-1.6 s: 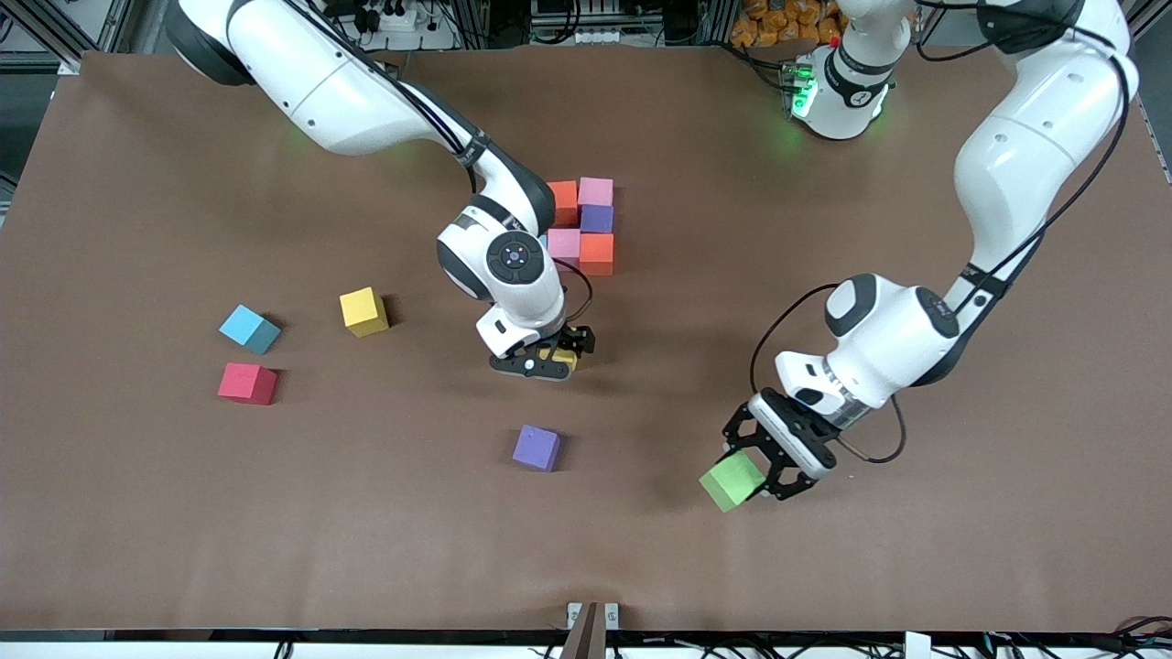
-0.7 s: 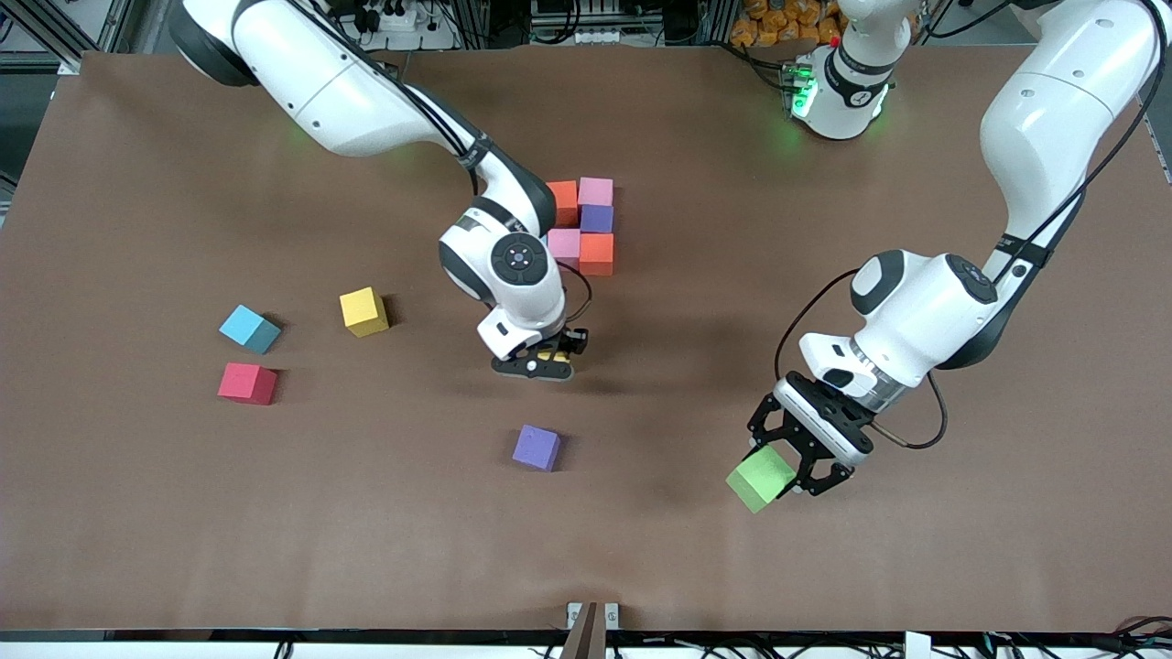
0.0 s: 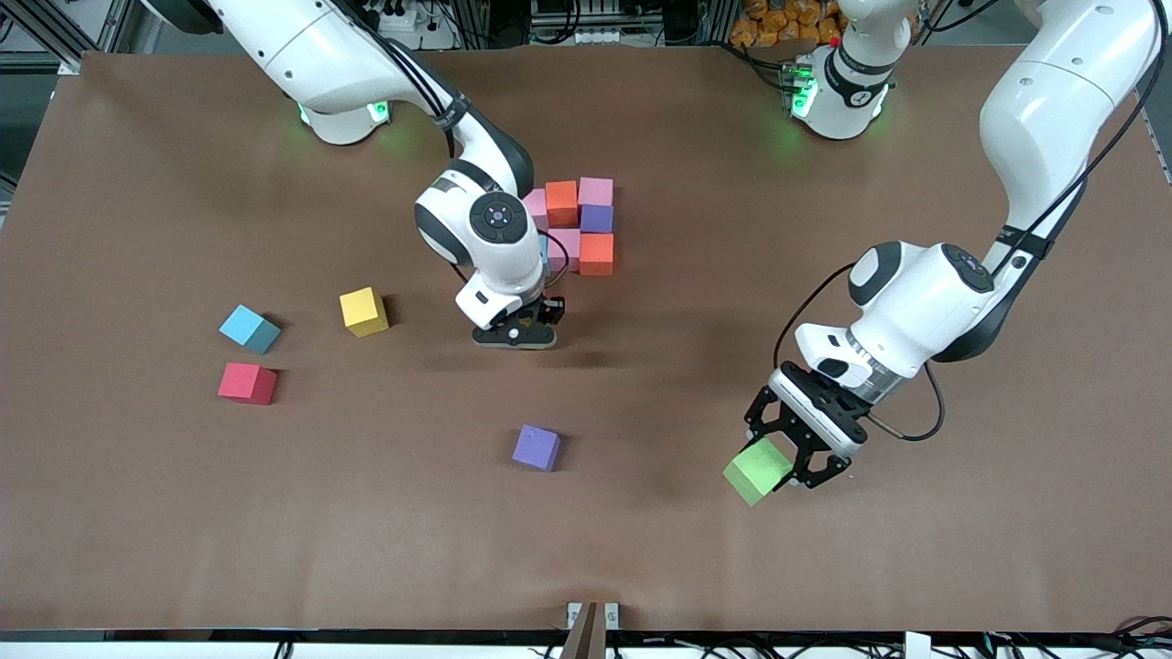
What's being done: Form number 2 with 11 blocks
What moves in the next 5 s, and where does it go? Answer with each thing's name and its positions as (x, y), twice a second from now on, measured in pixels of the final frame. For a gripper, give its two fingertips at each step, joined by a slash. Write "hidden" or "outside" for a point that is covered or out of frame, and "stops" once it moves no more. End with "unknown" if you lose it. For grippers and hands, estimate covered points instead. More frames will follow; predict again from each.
green block: (758, 470) (757, 469) (757, 467) (756, 467) (733, 454) (692, 431) (651, 407) (616, 377) (581, 345) (562, 320) (570, 312)
robot's left gripper: (744, 457)/(773, 488) (743, 455)/(772, 486) (743, 454)/(772, 485) (743, 454)/(772, 485) (737, 450)/(765, 481) (700, 431)/(725, 463) (646, 394)/(660, 427) (580, 347)/(585, 378) (554, 314)/(553, 342) (561, 308)/(560, 337) (570, 295)/(569, 323)
robot's right gripper: (515, 328)/(541, 328) (518, 320)/(543, 319) (516, 318)/(541, 317) (508, 317)/(548, 315) (502, 319)/(550, 317) (471, 334)/(523, 335) (378, 335)/(433, 333) (297, 343)/(353, 332) (322, 339)/(370, 323) (335, 330)/(381, 315) (339, 327)/(385, 311)

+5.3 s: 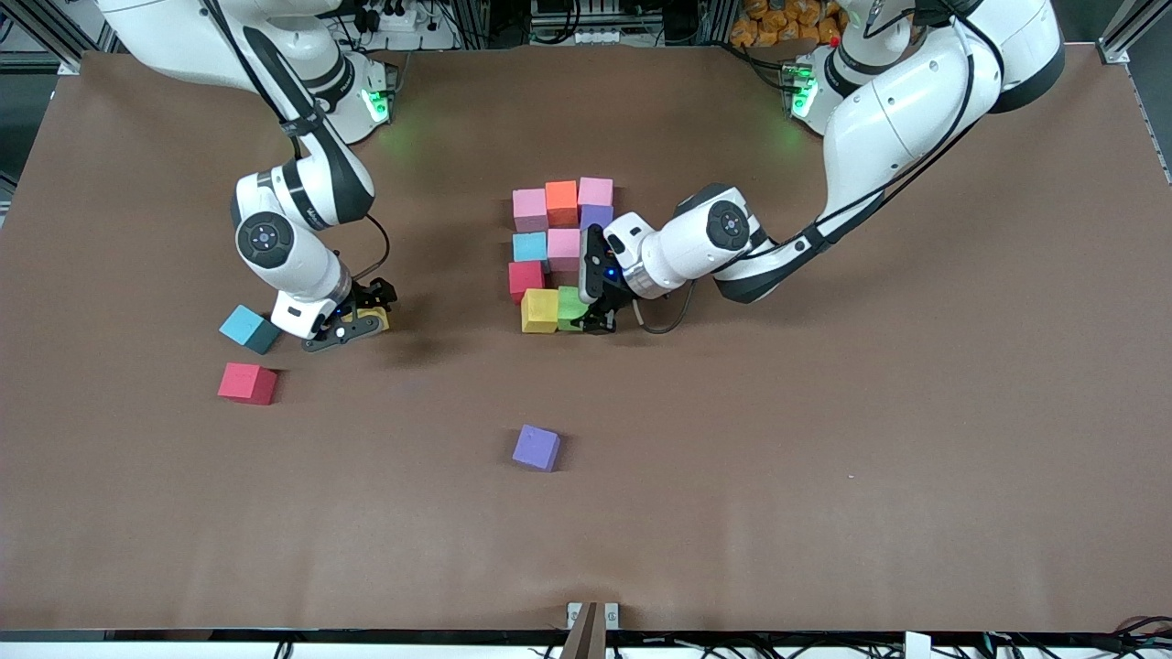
yellow block: (366, 313) (366, 313) (366, 313) (367, 313) (368, 313) (370, 313) (376, 319) (384, 325) (390, 329) (394, 330) (401, 330)
robot's right gripper: (340, 324)/(385, 308) (340, 323)/(386, 307) (340, 323)/(386, 307) (340, 323)/(386, 308) (341, 321)/(386, 305) (352, 317)/(379, 308) (358, 321)/(384, 311) (369, 329)/(393, 319) (371, 332)/(396, 320) stops

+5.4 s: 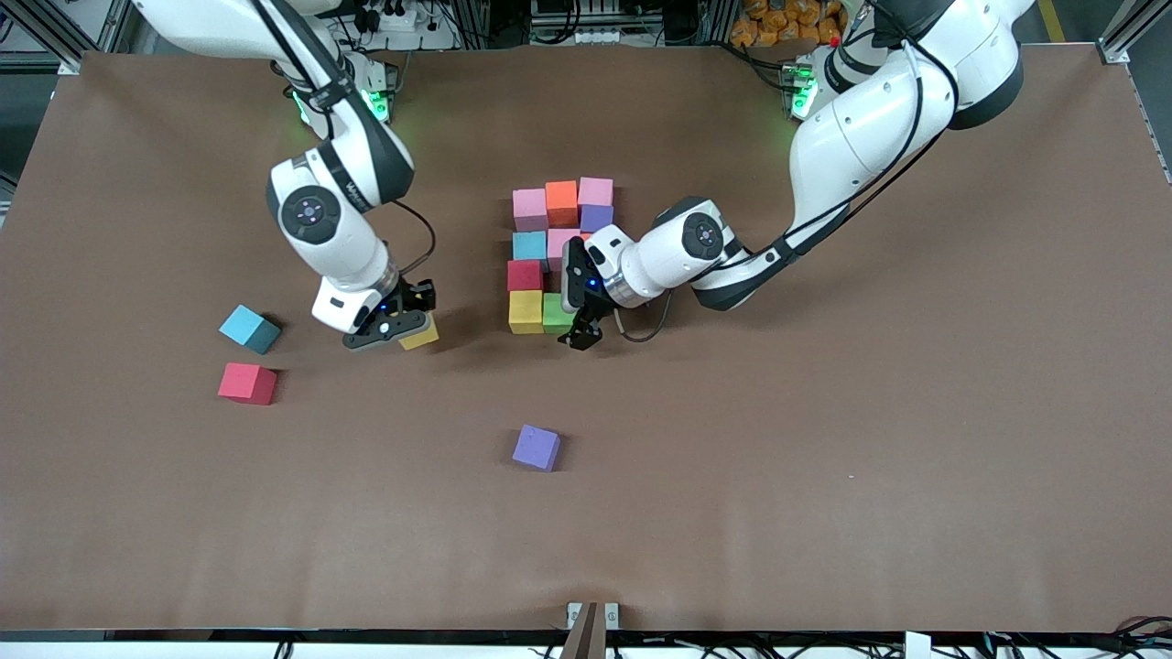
yellow block: (416, 328) (446, 314) (502, 296) (537, 298) (563, 309) (587, 315) (601, 309) (611, 309) (603, 313) stops
robot's left gripper: (560, 296)/(560, 340) (555, 286)/(556, 335) (623, 249)/(631, 306) (716, 251)/(751, 306) (787, 268)/(842, 309) (840, 275)/(901, 308) (869, 275)/(934, 306) (896, 248)/(968, 273) (885, 243)/(959, 263) (865, 238)/(937, 261) (867, 239)/(940, 262)
robot's right gripper: (398, 327)/(425, 318) (424, 310)/(451, 309) (472, 292)/(497, 297) (537, 287)/(558, 301) (565, 297)/(580, 318) (578, 298)/(589, 321) (595, 293)/(600, 318) (607, 293)/(610, 317) (597, 299)/(600, 323) (591, 303)/(593, 327) (589, 304)/(591, 328)

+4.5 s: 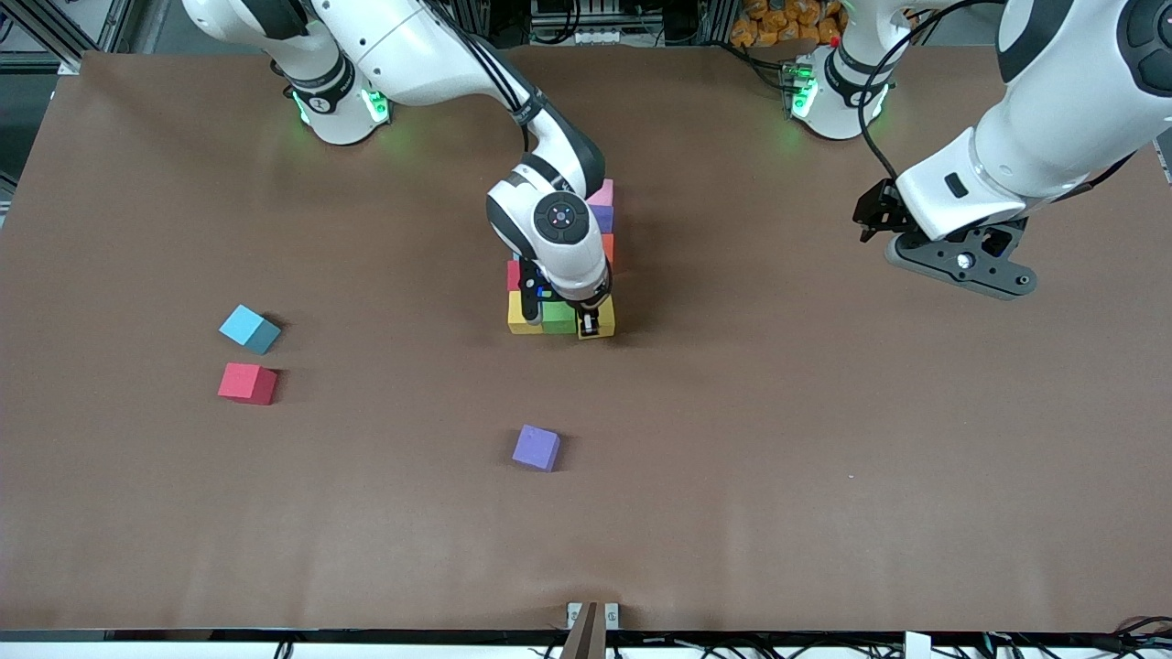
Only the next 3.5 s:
robot's left gripper: (865, 238)/(937, 261) (867, 239)/(940, 262) (867, 239)/(939, 262) (880, 243)/(952, 264) (933, 263)/(1008, 276) (940, 267)/(1019, 280) (954, 268)/(1034, 275) (961, 266)/(1042, 267)
robot's right gripper: (591, 303)/(593, 327) (589, 304)/(591, 328) (588, 303)/(591, 329) (585, 292)/(590, 336) (581, 296)/(590, 340) (521, 304)/(547, 347) (397, 323)/(442, 350) (250, 311)/(307, 312)

